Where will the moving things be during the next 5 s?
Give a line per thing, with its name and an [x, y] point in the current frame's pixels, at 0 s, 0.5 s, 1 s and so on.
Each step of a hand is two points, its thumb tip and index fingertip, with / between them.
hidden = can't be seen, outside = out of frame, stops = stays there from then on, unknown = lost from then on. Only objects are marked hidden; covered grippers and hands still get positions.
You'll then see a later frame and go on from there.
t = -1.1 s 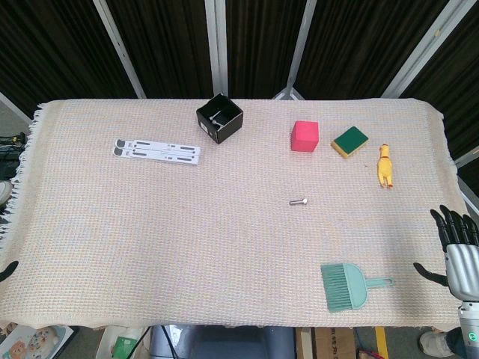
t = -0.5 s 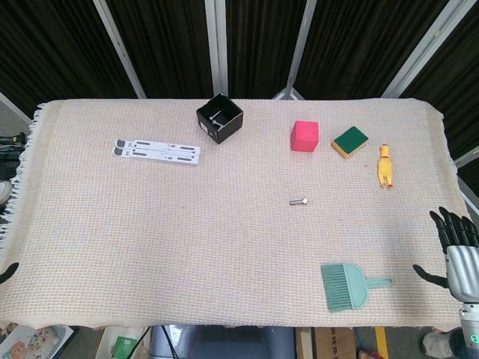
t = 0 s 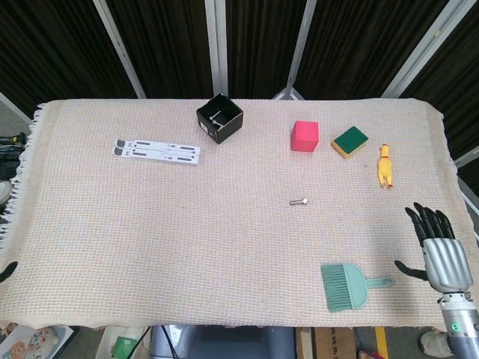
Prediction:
left robot hand: [16, 263]/[0, 214] [22, 260]/[0, 211] [21, 259]/[0, 210] [22, 256]/[0, 208] stops
right robot hand: [396, 262]/[406, 208] [353, 235]/[349, 190] [318, 211]/[313, 183] [306, 202]/[306, 186] [304, 203]/[304, 191] [300, 205]/[300, 194] [297, 207]/[297, 197] [295, 208]/[294, 201] [293, 206]/[294, 201] [291, 206]/[291, 201] [289, 206]/[290, 201]

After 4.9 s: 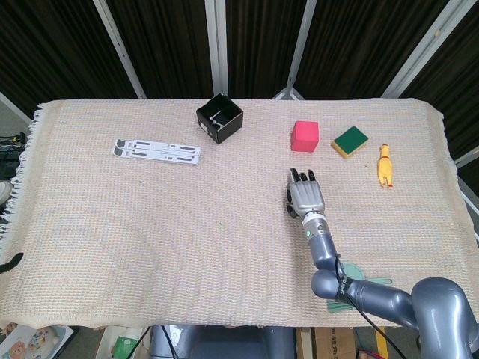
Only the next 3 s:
right robot hand: [289, 206]/[290, 201] [290, 203]/[291, 198] [293, 203]/[294, 197] [294, 202]/[296, 197] [295, 203]/[296, 197] [297, 202]/[299, 196] [296, 220]/[292, 180]

